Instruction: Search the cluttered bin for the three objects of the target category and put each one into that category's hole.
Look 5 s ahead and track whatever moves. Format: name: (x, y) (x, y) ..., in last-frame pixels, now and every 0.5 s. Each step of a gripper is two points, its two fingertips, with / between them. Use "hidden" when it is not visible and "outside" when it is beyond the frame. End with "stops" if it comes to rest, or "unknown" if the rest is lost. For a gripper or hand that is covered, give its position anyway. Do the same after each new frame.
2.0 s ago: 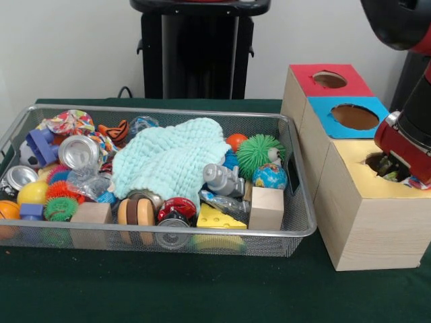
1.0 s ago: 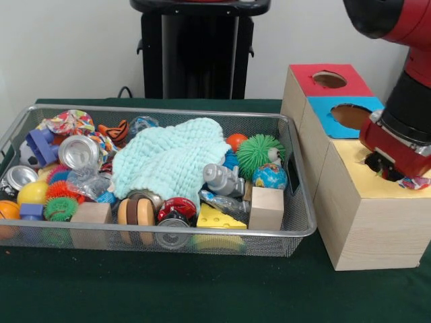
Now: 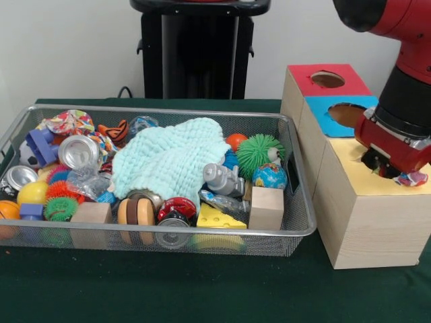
crumpled polka-dot paper: (400, 173) (401, 160) (400, 158) (400, 158) (400, 158) (400, 159) (400, 159) (400, 160) (400, 159) (398, 160) (392, 163)
gripper: (372, 200)/(355, 187) (385, 177)/(366, 163) (402, 136)/(378, 121) (400, 130)/(375, 115) (391, 138)/(367, 122) (382, 142)/(373, 135) (387, 138)/(387, 138) (398, 134)/(398, 134) (402, 138)/(402, 138) (401, 153)/(401, 153) (394, 169)/(394, 169)

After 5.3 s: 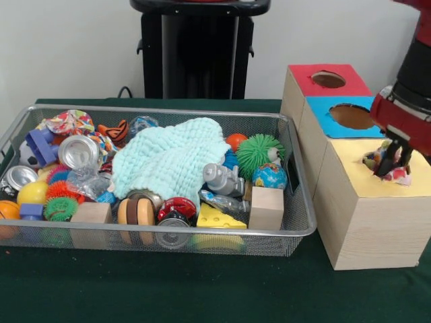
crumpled polka-dot paper: (389, 166) hidden hidden hidden (389, 177) stops
gripper: (381, 178)/(381, 178) (361, 208)/(361, 208) (361, 207)/(361, 207) (364, 200)/(364, 200) (378, 168)/(378, 168) (397, 136)/(397, 136) (395, 117)/(395, 117) (357, 124)/(357, 124) (336, 130)/(336, 130) (325, 140)/(325, 140) (315, 143)/(315, 143)

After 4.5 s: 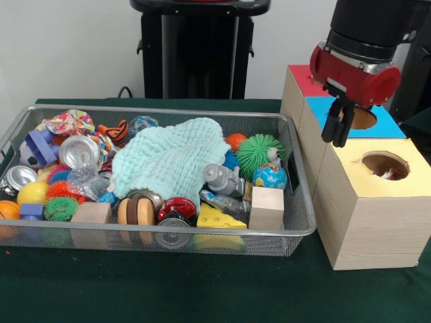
gripper: (329, 137)/(329, 137) (319, 143)/(319, 143) (287, 140)/(287, 140) (233, 138)/(233, 138) (222, 149)/(222, 149) (234, 163)/(234, 163) (236, 170)/(236, 170) (206, 158)/(206, 158) (184, 151)/(184, 151) (159, 158)/(159, 158) (120, 160)/(120, 160)

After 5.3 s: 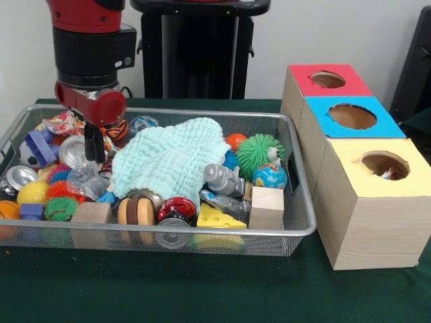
crushed clear plastic bottle: (90, 184) (90, 184) (90, 184) (90, 184) (90, 184) (92, 184) (100, 185) (96, 186) (92, 187) (91, 187) (94, 188)
gripper: (89, 160)/(89, 160) (91, 174)/(91, 174) (96, 195)/(96, 195) (80, 194)/(80, 194) (56, 188)/(56, 188) (64, 191)/(64, 191) (74, 196)/(74, 196) (68, 196)/(68, 196) (56, 193)/(56, 193) (56, 194)/(56, 194) (51, 181)/(51, 181)

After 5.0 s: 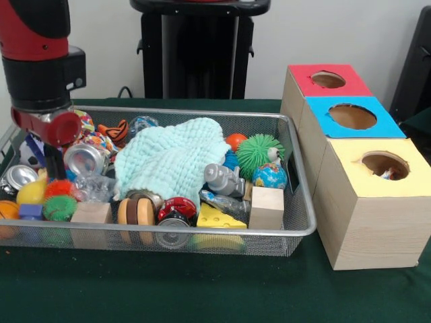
gripper: (49, 171)/(49, 171) (28, 132)/(28, 132) (29, 151)/(29, 151) (37, 169)/(37, 169) (29, 176)/(29, 176) (8, 185)/(8, 185) (12, 192)/outside (13, 193)/outside (18, 200)/(5, 189) (20, 207)/(8, 196) (21, 207)/(9, 195)

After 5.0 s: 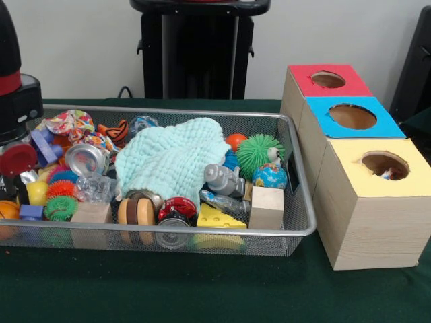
small orange basketball: (6, 219) (6, 219) (6, 219) (6, 219) (6, 219) (6, 220) (7, 223) (13, 223) (13, 223) (13, 216) (12, 173)
crushed clear plastic bottle: (96, 188) (96, 188) (96, 188) (96, 188) (96, 188) (96, 188) (98, 188) (104, 186) stops
multicolored spiky rubber toy: (62, 195) (62, 195) (62, 195) (62, 195) (62, 195) (62, 195) (65, 194) (73, 194) stops
gripper: (21, 207)/(9, 195) (15, 202)/(3, 190) outside (3, 199)/outside (5, 200)/outside (2, 206)/outside (9, 219)/outside (21, 225)/(9, 217) (21, 224)/(9, 217) (20, 218)/(7, 210) (23, 172)/(7, 165)

